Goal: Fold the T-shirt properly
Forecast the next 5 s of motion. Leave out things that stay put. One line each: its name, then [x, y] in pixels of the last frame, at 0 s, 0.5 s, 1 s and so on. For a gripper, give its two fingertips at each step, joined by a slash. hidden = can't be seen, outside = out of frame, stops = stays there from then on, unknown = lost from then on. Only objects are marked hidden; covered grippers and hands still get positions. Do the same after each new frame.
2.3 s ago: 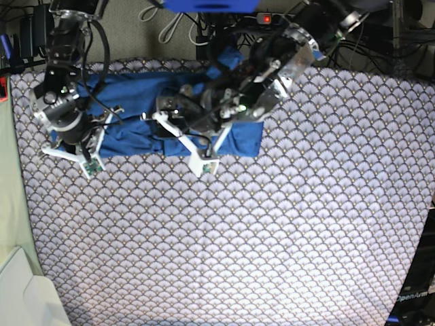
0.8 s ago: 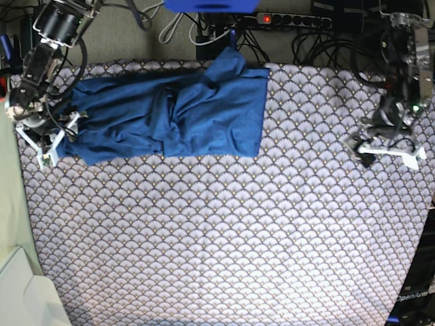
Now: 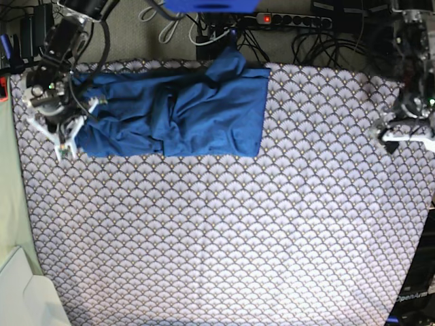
blue T-shirt: [177, 113] [195, 112] [207, 112] [214, 111] [217, 110] [218, 110] stops
robot's left gripper: [400, 118]/[378, 144] outside/[421, 126] outside outside outside outside outside outside outside/[430, 103] [425, 86]/[408, 113] [414, 83]/[396, 111]
robot's right gripper: [78, 126]/[75, 127] [124, 124]/[121, 126] [197, 139]/[193, 142] [251, 117]/[249, 120] [259, 122]/[257, 125] [276, 109]/[271, 117] [289, 112]/[277, 133] [249, 121]/[249, 121] [274, 86]/[273, 87] [258, 118]/[257, 119] [236, 145]/[235, 146]

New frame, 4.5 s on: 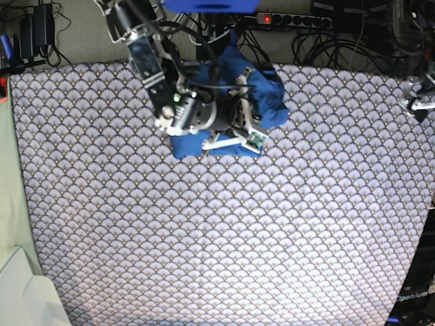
blue T-shirt: [222, 108] [221, 109] [221, 109] [219, 109] [217, 110] [216, 111] [211, 116] [194, 126] [186, 133] [185, 137] [185, 142]
robot's left gripper: [425, 86]/[408, 113] [414, 83]/[396, 111] [363, 98]/[339, 122] [283, 114]/[251, 129] [263, 114]/[230, 126] [253, 122]/[246, 125] [232, 140]/[226, 139] [202, 166]/[197, 162] [175, 174]/[172, 168] [173, 176]/[170, 169] [167, 202]/[160, 182]
robot's right gripper: [258, 118]/[257, 119] [236, 145]/[235, 146] [233, 154]/[232, 155] [195, 165]/[183, 179] [181, 163]/[170, 176] [151, 177]/[139, 188] [86, 193]/[71, 201] [44, 187]/[30, 192] [37, 174]/[23, 180] stops

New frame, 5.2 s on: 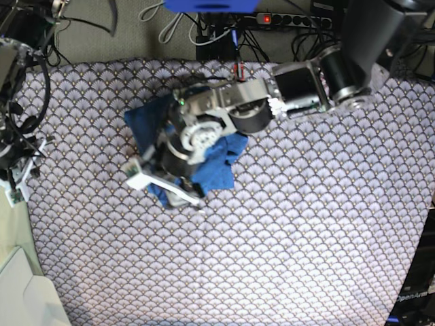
robot's left gripper: [170, 207]/[162, 188] [294, 217]/[275, 205] [364, 147]/[344, 140] [380, 138]/[361, 132] [377, 135]/[357, 130] [314, 141]/[291, 140] [270, 154]/[260, 155] [249, 162]/[249, 162] [237, 163]/[237, 163] [226, 161]/[226, 161] [243, 170]/[243, 170]
robot's right gripper: [38, 173]/[24, 179] [75, 151]/[61, 156] [114, 128]/[101, 134] [147, 114]/[134, 121] [150, 106]/[137, 114] [137, 140]/[136, 141] [150, 135]/[149, 136] [147, 135]/[146, 136] [140, 133]/[139, 134] [139, 133]/[138, 134] [143, 133]/[142, 134]

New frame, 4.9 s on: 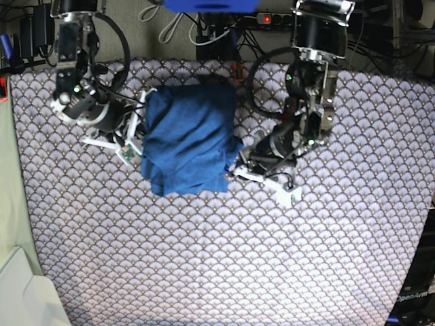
robot's left gripper: [239, 176]/[239, 176] [236, 158]/[236, 158] [219, 157]/[219, 157] [225, 158]/[225, 158] [249, 168]/[249, 168] [323, 156]/[323, 156] [372, 100]/[372, 100] [364, 84]/[363, 84] [363, 73]/[363, 73] [361, 68]/[361, 68] [322, 34]/[322, 34]
robot's right gripper: [144, 133]/[142, 134] [143, 133]/[142, 134] [143, 133]/[142, 134] [143, 133]/[142, 134] [142, 135]/[141, 136] [141, 139]/[140, 140] [134, 157]/[133, 158] [166, 166]/[165, 167] [175, 165]/[174, 166] [153, 182]/[152, 183] [70, 94]/[69, 95]

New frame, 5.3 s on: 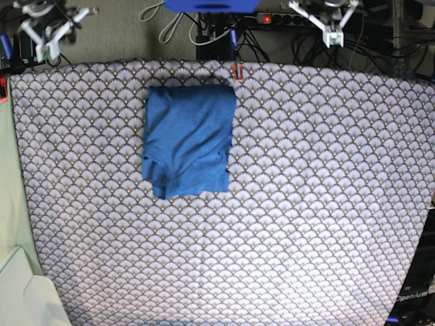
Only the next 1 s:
robot's left gripper: [311, 18]/[310, 18] outside outside
robot's right gripper: [75, 41]/[73, 41] outside outside

